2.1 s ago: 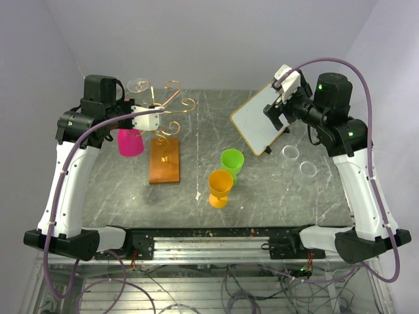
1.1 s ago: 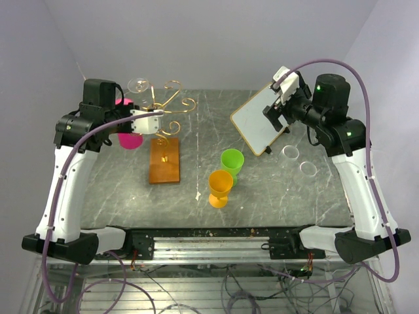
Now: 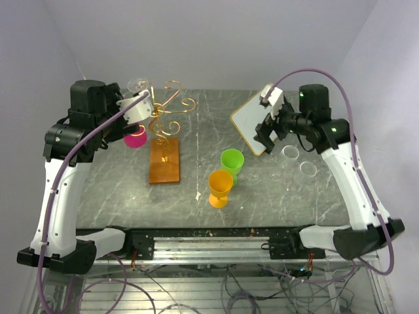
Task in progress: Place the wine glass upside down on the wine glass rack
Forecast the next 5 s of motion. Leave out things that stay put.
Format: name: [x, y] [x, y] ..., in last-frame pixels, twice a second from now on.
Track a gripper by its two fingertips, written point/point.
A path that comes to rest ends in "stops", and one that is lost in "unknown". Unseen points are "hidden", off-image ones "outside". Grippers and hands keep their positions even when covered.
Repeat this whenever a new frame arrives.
green wine glass: [232, 166] [232, 166] [232, 166] [232, 166] [236, 159] [245, 136] [250, 113] [243, 88] [229, 75] [226, 73] [226, 76]
robot's left gripper: [101, 98]/[116, 124] [87, 76]/[116, 95] [97, 72]/[126, 91] [99, 72]/[127, 90] [97, 69]/[126, 87] [99, 65]/[130, 80] [127, 62]/[154, 77] [157, 62]/[176, 75] [186, 71]/[199, 76] [198, 76]/[203, 77] [201, 78]/[201, 78]
robot's right gripper: [254, 138]/[268, 116] [234, 158]/[243, 138] [233, 161]/[241, 147] [234, 157]/[238, 151] [236, 152]/[236, 151] [255, 127]/[256, 126] [266, 103]/[266, 103] [263, 77]/[263, 76] [251, 63]/[252, 63] [248, 64]/[248, 63] [247, 66]/[248, 65]

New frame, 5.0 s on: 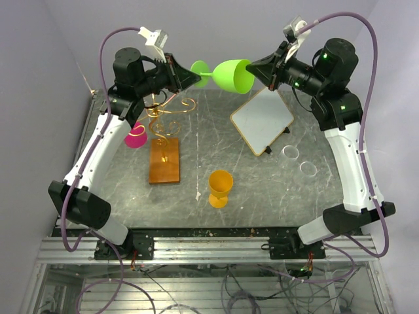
green wine glass: [226, 76] [219, 76] [173, 47] [137, 40] [127, 36] [139, 46] [156, 64] [164, 79] [166, 86] [168, 93] [170, 98]
robot's left gripper: [201, 78]/[201, 78] [191, 74]/[191, 74] [137, 45]/[137, 45] [99, 41]/[99, 41] [95, 33]/[95, 33] [116, 33]/[116, 33] [142, 50]/[142, 50] [151, 64]/[151, 64] [153, 71]/[153, 71] [155, 77]/[155, 77] [157, 81]/[157, 81]
robot's right gripper: [247, 66]/[248, 65] [250, 73]/[261, 62] [268, 77]/[285, 60] [264, 98]/[285, 78] [258, 143]/[273, 122] [262, 144]/[278, 125] [264, 143]/[280, 124] stops

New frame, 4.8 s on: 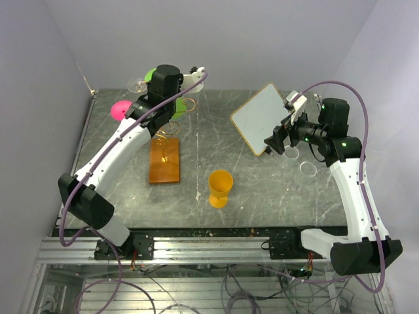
green wine glass: [169, 96] [171, 101] [173, 103] [177, 104] [180, 104] [183, 103] [184, 101] [183, 101] [182, 100] [180, 101] [179, 103]
robot's left gripper: [156, 79]/[156, 79] [159, 83]/[159, 83] [162, 85]/[162, 85] [167, 84]/[167, 84] [170, 84]/[170, 84] [172, 84]/[172, 84] [174, 82]/[174, 82] [173, 82]/[173, 82] [170, 82]/[170, 82] [169, 84]/[169, 84] [167, 85]/[167, 85]

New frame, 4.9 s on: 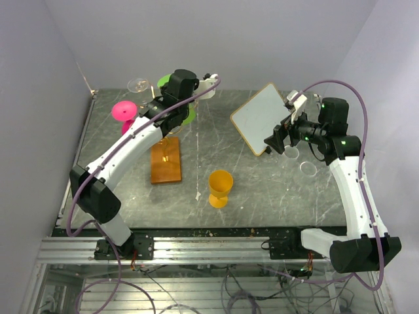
green wine glass: [179, 102] [177, 104] [174, 104] [170, 104] stops
robot's left gripper: [168, 84]/[168, 84] [166, 85]/[167, 87] [165, 84]/[167, 89] [162, 84]/[165, 91] [159, 82]/[164, 92] [155, 76]/[167, 101] [155, 76]/[171, 101] [169, 93]/[182, 120] [174, 101]/[186, 128] stops
robot's right gripper: [265, 140]/[280, 123] [264, 140]/[280, 123] [264, 140]/[280, 123] [264, 140]/[280, 123] [265, 140]/[281, 122] [267, 137]/[284, 120] [273, 134]/[291, 118] [301, 134]/[326, 123] [301, 149]/[318, 143] [295, 152]/[305, 149] [292, 153]/[299, 150]

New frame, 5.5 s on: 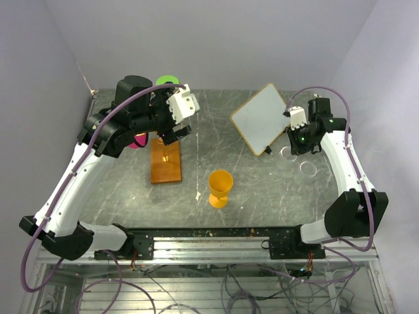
clear wine glass: [284, 162] [275, 150] [261, 126] [249, 91] [245, 77] [242, 78] [241, 79] [237, 79] [225, 76] [214, 73] [215, 84]
robot's left gripper: [175, 102]/[186, 129] [174, 103]/[185, 130] [169, 95]/[184, 120] [168, 81]/[190, 99] [191, 76]/[207, 82] [203, 80]/[211, 82] [209, 81]/[211, 81] [209, 80]/[209, 80] [192, 73]/[192, 73] [177, 61]/[177, 61] [191, 67]/[191, 67]
robot's right gripper: [292, 153]/[294, 152] [288, 148]/[289, 147] [274, 118]/[275, 117] [270, 83]/[271, 81] [268, 70]/[269, 69] [266, 71]/[267, 70] [265, 73]/[265, 72] [263, 76]/[266, 73] [264, 82]/[273, 72] [278, 83]/[292, 73] [292, 89]/[308, 79]

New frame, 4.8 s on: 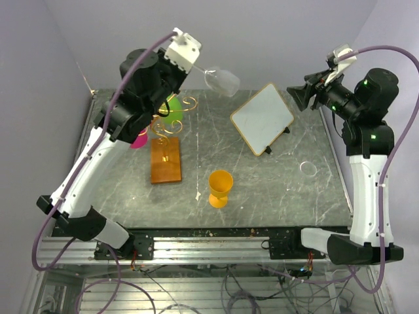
clear wine glass: [214, 78] [217, 91] [212, 103] [205, 109] [200, 111] [194, 112] [191, 115] [192, 119] stops
robot's left gripper: [182, 62]/[182, 62] [197, 72]/[197, 72] [199, 84]/[199, 84] [195, 89]/[195, 89] [190, 91]/[190, 91] [183, 93]/[183, 93] [178, 94]/[178, 94] [178, 98]/[178, 98] [185, 103]/[185, 103] [192, 103]/[192, 103] [188, 99]/[188, 99]
robot's right gripper: [288, 87]/[304, 77] [292, 90]/[308, 80] [290, 92]/[306, 81] [290, 93]/[306, 83] stops

